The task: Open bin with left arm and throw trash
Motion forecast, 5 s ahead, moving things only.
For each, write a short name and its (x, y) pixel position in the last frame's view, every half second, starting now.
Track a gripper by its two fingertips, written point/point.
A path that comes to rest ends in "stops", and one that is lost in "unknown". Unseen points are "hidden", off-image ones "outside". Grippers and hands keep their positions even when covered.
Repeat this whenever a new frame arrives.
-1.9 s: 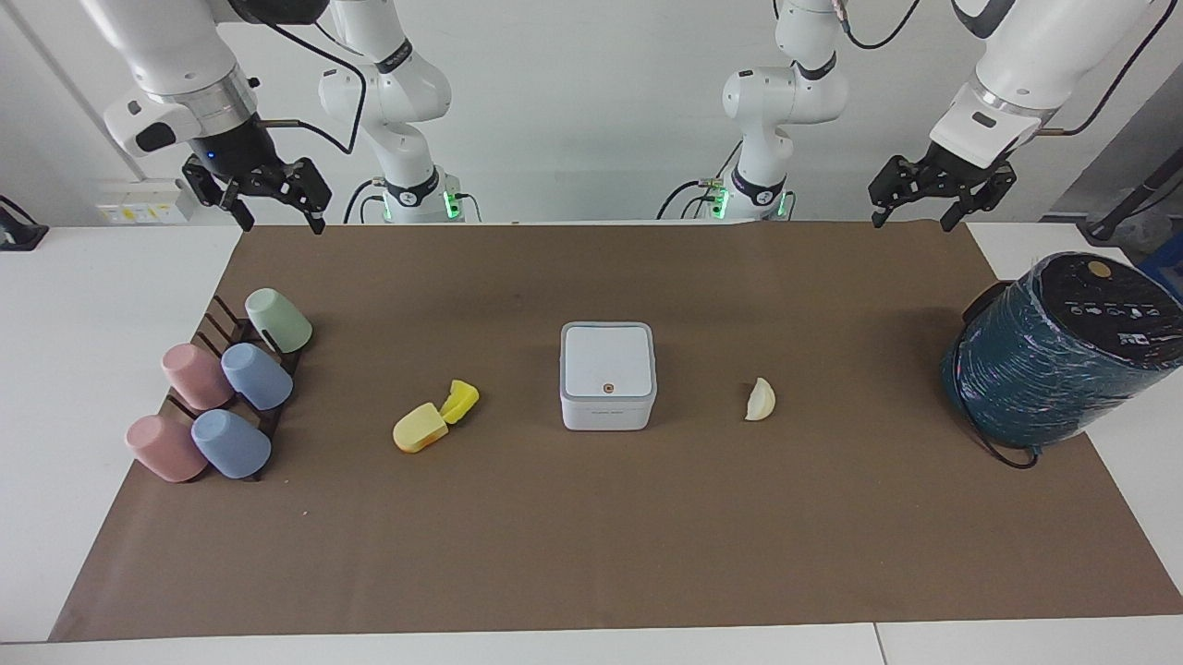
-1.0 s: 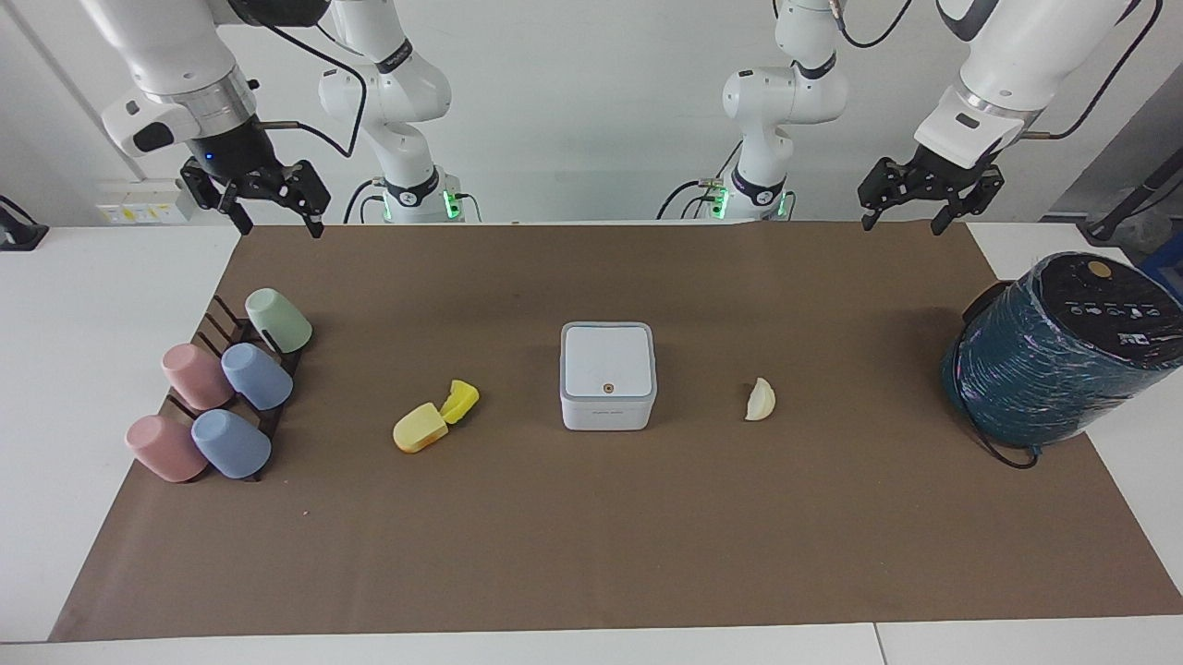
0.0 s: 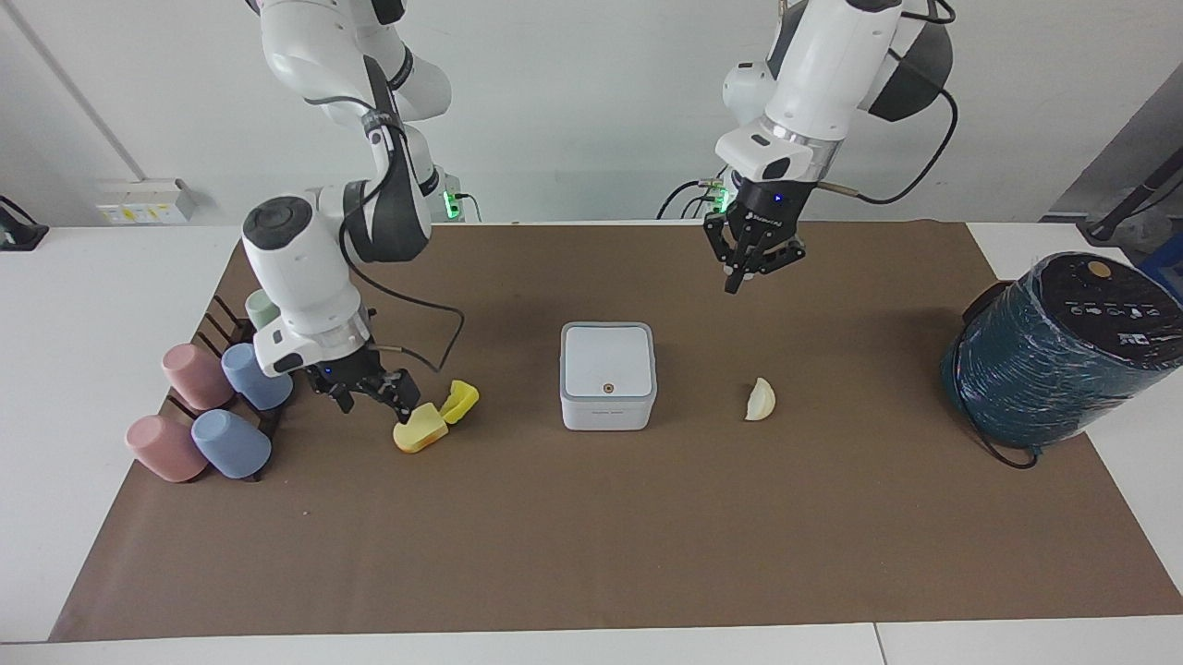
pale yellow sponge chunk: (420, 429) (420, 429) (420, 429) (421, 430) (407, 402) (455, 363) (551, 359) (595, 356) (594, 363) stops
cream wedge-shaped scrap: (760, 399) (760, 399) (760, 399) (760, 399) (760, 399) (760, 399) (760, 399) (760, 399) (763, 402) (778, 403) (714, 378)
robot's left gripper: (732, 289)/(733, 290) (651, 374)/(652, 374) (610, 397)/(611, 397) (609, 379)/(610, 379) (658, 309)/(658, 310) (727, 325)/(749, 328) (726, 360)/(782, 367) (733, 397)/(783, 401) (741, 404)/(771, 406) (774, 406)/(781, 407) (713, 384)/(721, 385)
robot's right gripper: (351, 408)/(404, 419) (381, 421)/(426, 435) (386, 422)/(428, 436) (415, 428)/(427, 433) (408, 404)/(412, 405) (468, 354)/(472, 355) (591, 350)/(595, 352) (595, 356)/(606, 360) (580, 344)/(621, 359) (538, 360)/(587, 369) (423, 402)/(479, 385)

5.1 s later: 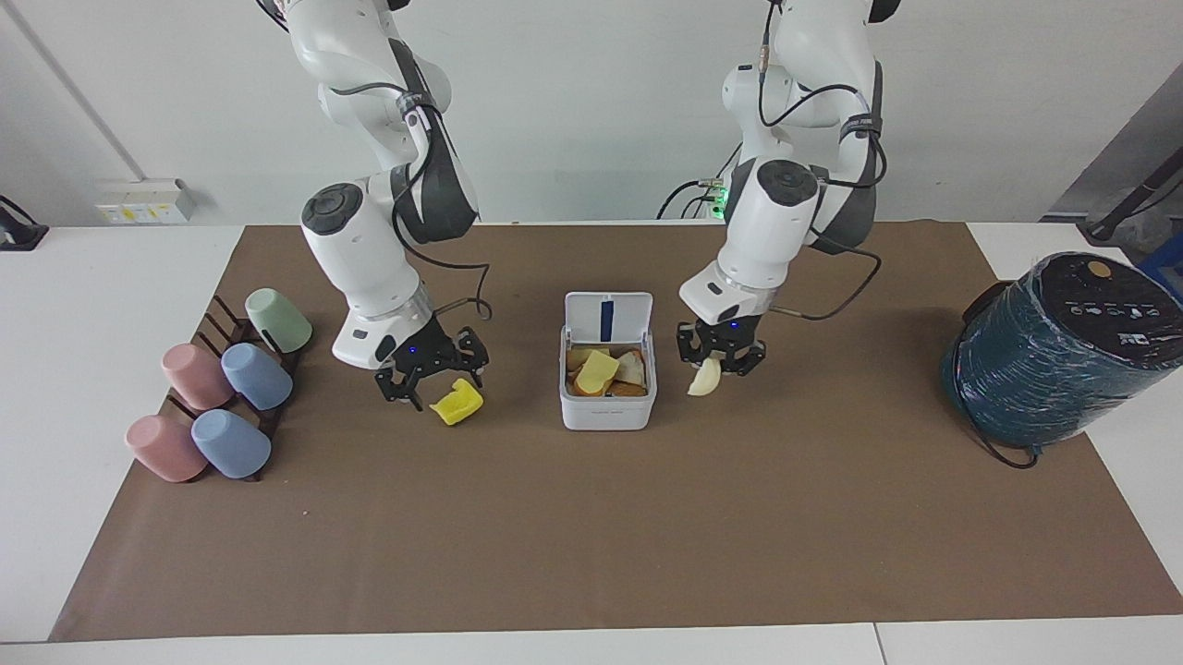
bright yellow scrap: (457, 401) (457, 401) (458, 405) (470, 406) (499, 381) (559, 365) (599, 365) stops
cream wedge-shaped scrap: (706, 375) (635, 349) (632, 365) (630, 375) stops
robot's left gripper: (701, 380)/(709, 381) (632, 354)/(646, 359) (608, 343)/(660, 364) (746, 386)/(804, 397) (855, 361)/(917, 368) (858, 274)/(921, 280) (891, 251)/(957, 256) (875, 266)/(941, 274) (874, 261)/(938, 265) (883, 254)/(947, 255) (889, 254)/(953, 254)
robot's right gripper: (423, 407)/(477, 385) (426, 424)/(469, 392) (432, 419)/(473, 391) (466, 411)/(475, 406) (479, 375)/(481, 374) (578, 358)/(580, 357) (607, 357)/(612, 357) (586, 354)/(628, 355) (437, 374)/(497, 376) (351, 314)/(417, 319) (292, 240)/(359, 249)

